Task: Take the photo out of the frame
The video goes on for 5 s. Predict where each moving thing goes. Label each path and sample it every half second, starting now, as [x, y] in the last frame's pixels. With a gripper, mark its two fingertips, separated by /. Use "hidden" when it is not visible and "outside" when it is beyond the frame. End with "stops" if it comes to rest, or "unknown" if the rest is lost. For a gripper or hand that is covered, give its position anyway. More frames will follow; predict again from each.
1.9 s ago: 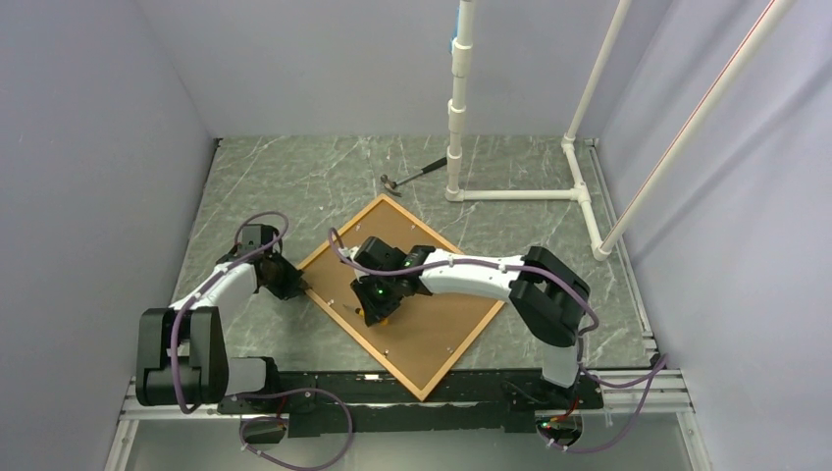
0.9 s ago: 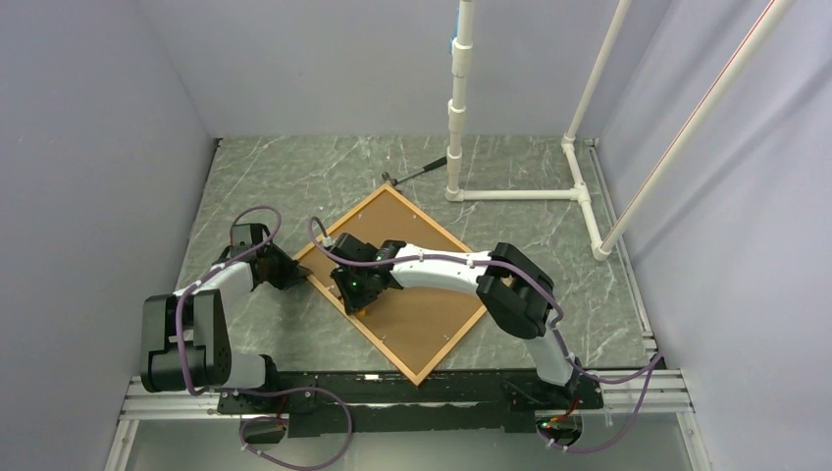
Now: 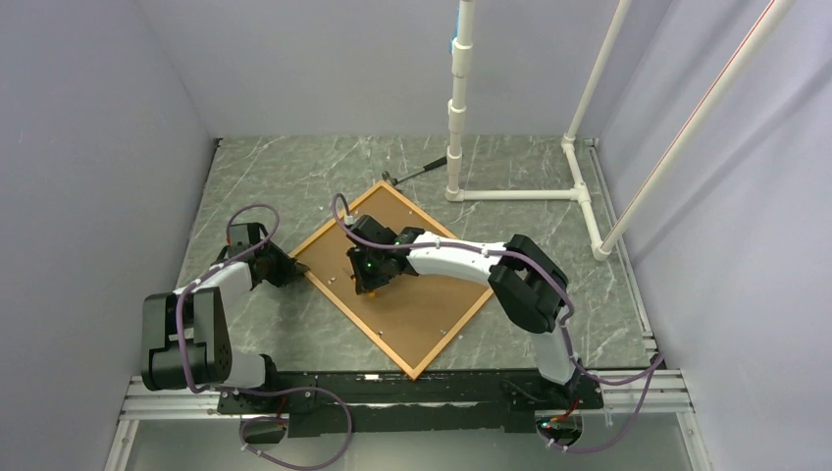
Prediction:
wooden picture frame: [398, 272] [398, 272] [398, 272] [398, 272] [398, 272] [398, 272] [398, 272] [395, 268] [384, 265] [373, 264] [370, 265]
orange-handled screwdriver: [365, 288] [390, 300] [404, 323] [411, 340] [411, 346] [408, 349] [402, 340] [409, 316] [427, 303] [445, 302] [449, 302]
robot's left gripper: [305, 270]/[305, 269] [306, 281]/[315, 269] [333, 317]/[342, 305] [344, 320]/[352, 306] [349, 316]/[351, 311] [349, 316]/[352, 311] [349, 315]/[352, 311] [349, 315]/[352, 310] [329, 299]/[333, 295] [313, 297]/[318, 293] [315, 310]/[331, 300]
robot's right gripper: [359, 292]/[363, 290] [386, 306]/[390, 304] [407, 332]/[410, 329] [405, 348]/[408, 345] [412, 357]/[415, 355] [406, 357]/[409, 354] [398, 344]/[402, 342] [395, 326]/[399, 323] [428, 315]/[432, 314] [442, 306]/[446, 304] [444, 307]/[448, 305]

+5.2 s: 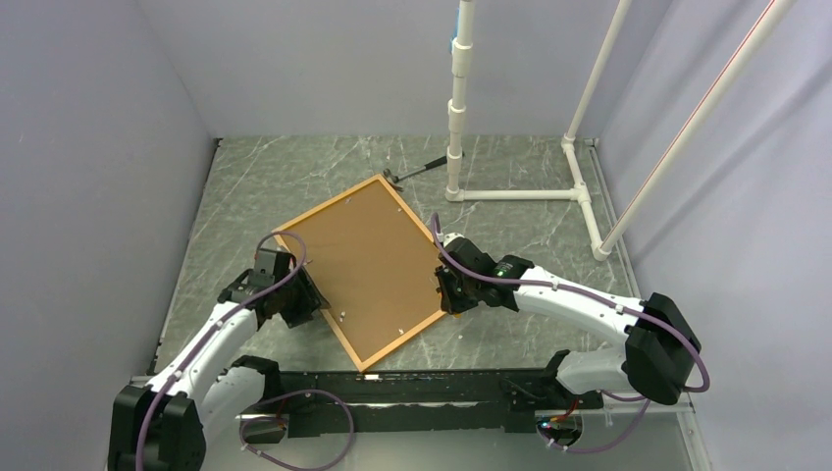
wooden picture frame: [370, 265] [370, 265] [373, 266] [382, 268] [382, 268] [383, 267] [384, 266] [386, 264] stops
orange-handled screwdriver: [449, 302] [451, 301] [447, 304] [460, 291] [471, 288] [451, 263] [425, 236] [424, 229] [423, 223] [428, 223] [470, 250]
robot's left gripper: [313, 316]/[328, 305] [312, 306]/[322, 298] [319, 299]/[321, 298] [328, 314]/[340, 304] [364, 298]/[377, 299] [333, 300]/[352, 292] [327, 306]/[343, 296] [332, 301]/[344, 294] [333, 301]/[344, 294] stops
robot's right gripper: [445, 306]/[449, 305] [446, 304]/[450, 302] [440, 313]/[444, 311] [454, 294]/[458, 293] [469, 290]/[473, 290] [440, 266]/[444, 266] [420, 241]/[423, 241] [419, 233]/[423, 233] [416, 228]/[419, 228] [421, 225]/[425, 224] [469, 261]/[473, 260]

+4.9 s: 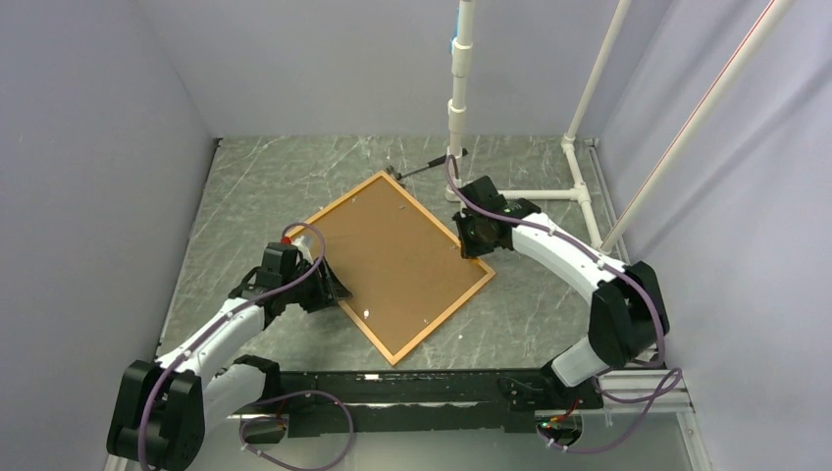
orange-handled screwdriver: [469, 247] [473, 272] [427, 299] [413, 316] [405, 310] [397, 298] [399, 280] [397, 274] hidden hidden hidden
robot's left gripper: [337, 301]/[350, 294] [345, 301]/[357, 295] [387, 277]/[398, 304] [390, 313]/[392, 334] [393, 315]/[393, 317] [398, 307]/[399, 308] [400, 304]/[401, 305] [397, 302]/[399, 304] [357, 287]/[379, 290] [332, 315]/[351, 300] [333, 308]/[345, 298]
robot's right gripper: [465, 254]/[469, 253] [466, 279]/[470, 278] [412, 315]/[414, 314] [402, 334]/[404, 333] [400, 324]/[411, 313] [396, 290]/[405, 287] [388, 288]/[393, 286] [384, 286]/[386, 285] [420, 253]/[425, 252] [456, 236]/[462, 235] [453, 230]/[459, 229]

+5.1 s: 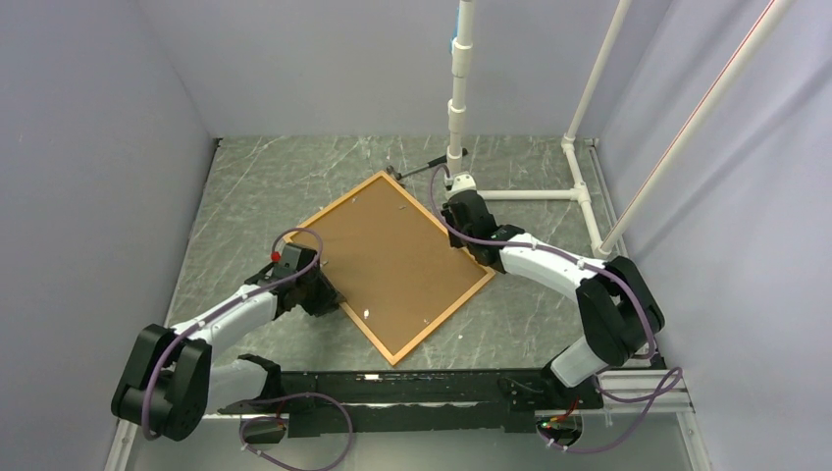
wooden picture frame: [389, 261] [389, 261] [389, 261] [389, 261] [389, 261] [389, 261] [398, 257] [417, 252] [446, 260] stops
robot's left gripper: [336, 305]/[343, 299] [338, 302]/[342, 299] [338, 302]/[342, 299] [336, 303]/[342, 298] [374, 292]/[391, 297] [409, 320]/[426, 334] [424, 331]/[426, 333] [493, 296]/[493, 296] [489, 289]/[502, 289] [436, 309]/[448, 312] [424, 324]/[436, 328]
robot's right gripper: [452, 229]/[457, 228] [448, 226]/[453, 225] [451, 229]/[456, 227] [458, 229]/[464, 228] [480, 252]/[486, 251] [510, 252]/[516, 253] [521, 256]/[527, 257] [575, 247]/[581, 251] [555, 249]/[561, 251] [528, 259]/[535, 260] [525, 265]/[531, 266]

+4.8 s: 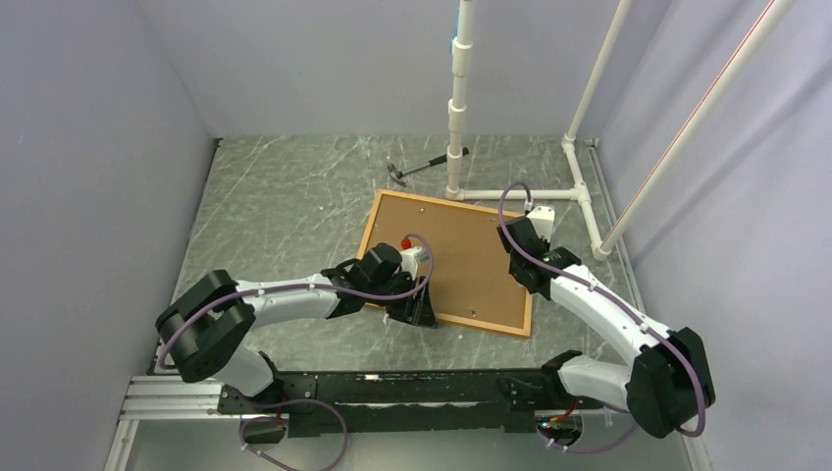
orange-handled screwdriver: hidden hidden hidden hidden hidden [450, 272] [426, 273] [401, 271] [363, 267] hidden hidden
robot's left gripper: [425, 320]/[437, 324] [424, 326]/[437, 329] [425, 328]/[437, 332] [426, 327]/[439, 330] [428, 326]/[441, 329] [424, 302]/[436, 310] [403, 304]/[415, 310] [409, 305]/[409, 305] [353, 289]/[353, 289] [258, 326]/[258, 326] [238, 346]/[238, 346]
robot's right gripper: [525, 264]/[531, 265] [527, 266]/[533, 267] [526, 260]/[532, 261] [525, 262]/[531, 263] [515, 264]/[521, 265] [457, 261]/[461, 261] [417, 276]/[419, 277] [405, 286]/[407, 286] [439, 240]/[469, 245] [444, 259]/[476, 262] [442, 262]/[473, 264]

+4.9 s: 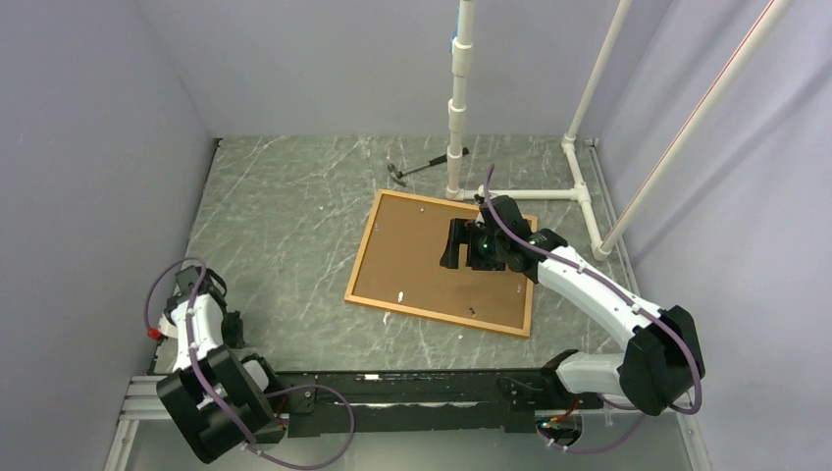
wooden picture frame: [446, 260] [446, 260] [446, 260] [446, 260] [446, 260] [446, 260] [442, 264] [439, 267] [436, 272] [432, 278] [425, 285]
robot's left gripper: [239, 346]/[239, 346] [233, 347]/[233, 343] [229, 353]/[232, 322] [246, 335]/[257, 297] [315, 302]/[338, 283] [334, 308]/[350, 290] [346, 301]/[354, 284] [352, 316]/[359, 291] [352, 300]/[356, 286] [350, 291]/[350, 286] [342, 299]/[343, 293]
robot's right gripper: [442, 262]/[473, 263] [439, 267]/[470, 268] [438, 270]/[469, 267] [417, 314]/[437, 291] [427, 323]/[435, 307] [431, 318]/[433, 312] [421, 320]/[423, 314] [415, 320]/[417, 315] [407, 321]/[409, 316] [400, 326]/[403, 320] [380, 341]/[396, 311]

